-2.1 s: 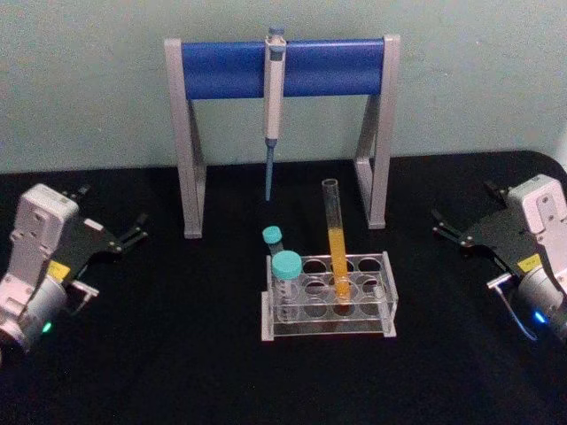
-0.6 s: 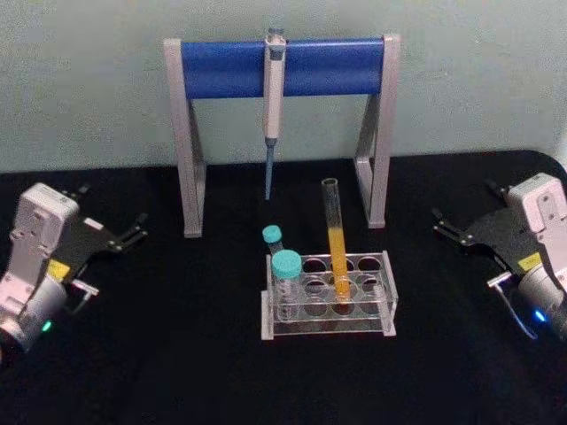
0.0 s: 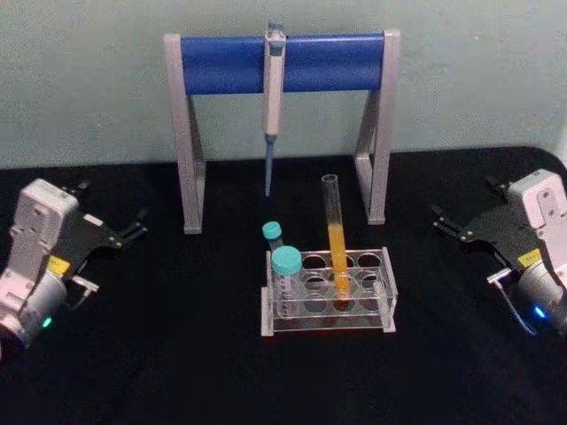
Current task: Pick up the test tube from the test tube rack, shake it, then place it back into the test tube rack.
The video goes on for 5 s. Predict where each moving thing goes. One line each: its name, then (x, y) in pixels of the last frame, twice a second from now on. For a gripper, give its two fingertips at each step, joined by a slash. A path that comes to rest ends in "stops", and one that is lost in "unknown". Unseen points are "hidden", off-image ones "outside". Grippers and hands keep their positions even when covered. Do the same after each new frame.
robot's right gripper: (441, 216)/(490, 188) (442, 216)/(491, 188) (425, 221)/(473, 192) (388, 239)/(430, 206) (348, 258)/(385, 223) (326, 256)/(362, 221) (316, 251)/(352, 218) (314, 251)/(350, 218) (320, 245)/(344, 223) (329, 238)/(338, 230) (329, 236)/(338, 228)

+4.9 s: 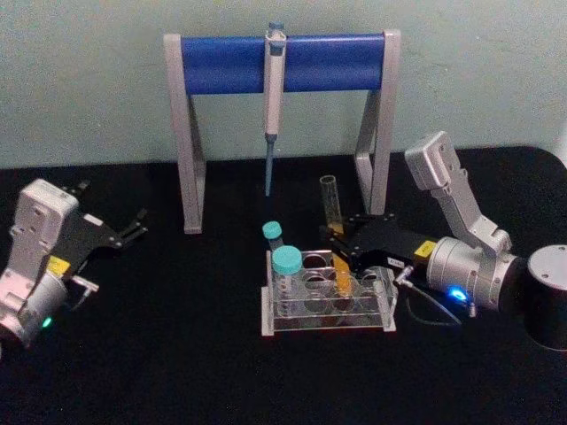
glass test tube with orange liquid: (336, 238) (343, 229) (346, 208) (344, 180) (343, 151) (365, 157) (343, 200) (326, 163) (347, 154) (374, 165) (348, 167)
robot's right gripper: (329, 238)/(338, 230) (336, 231)/(345, 223) (342, 212)/(352, 204) (344, 166)/(354, 157) (335, 153)/(345, 145) (357, 157)/(367, 149) (336, 199)/(345, 189) (319, 159)/(329, 150) (339, 150)/(350, 143) (365, 161)/(376, 154) (336, 196)/(346, 187)

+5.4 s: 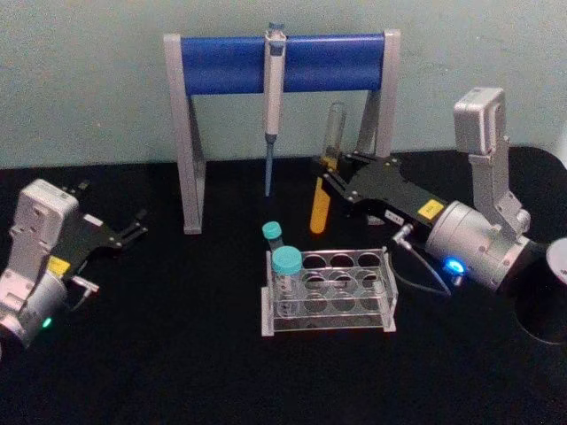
glass test tube with orange liquid: (327, 168) (342, 162) (359, 165) (363, 188) (321, 177) (337, 159) (339, 164) (342, 170) (347, 178) (352, 186) (354, 195)
robot's right gripper: (320, 169)/(330, 161) (336, 157)/(347, 150) (354, 159)/(365, 152) (355, 190)/(365, 181) (313, 179)/(323, 171) (329, 160)/(339, 153) (332, 162)/(343, 154) (332, 163)/(343, 155) (334, 163)/(345, 156) (345, 178)/(356, 170) (344, 196)/(355, 188)

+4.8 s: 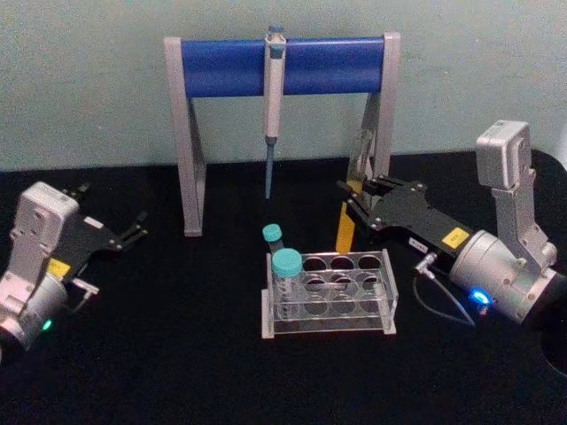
glass test tube with orange liquid: (354, 191) (353, 200) (351, 210) (350, 221) (349, 232) (348, 244) (348, 245) (339, 244) (335, 243) stops
robot's right gripper: (345, 191)/(356, 183) (344, 203)/(355, 195) (343, 211)/(353, 203) (343, 224)/(353, 216) (342, 238)/(352, 231) (341, 246)/(352, 238) (342, 246)/(352, 239) (334, 251)/(357, 233) (326, 258)/(366, 227) (362, 243)/(407, 213) (431, 251)/(483, 234)

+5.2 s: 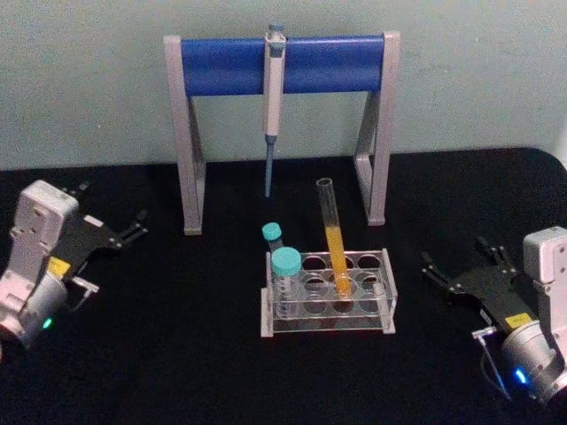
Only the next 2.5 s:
robot's right gripper: (429, 265)/(480, 249) (417, 279)/(466, 262) stops

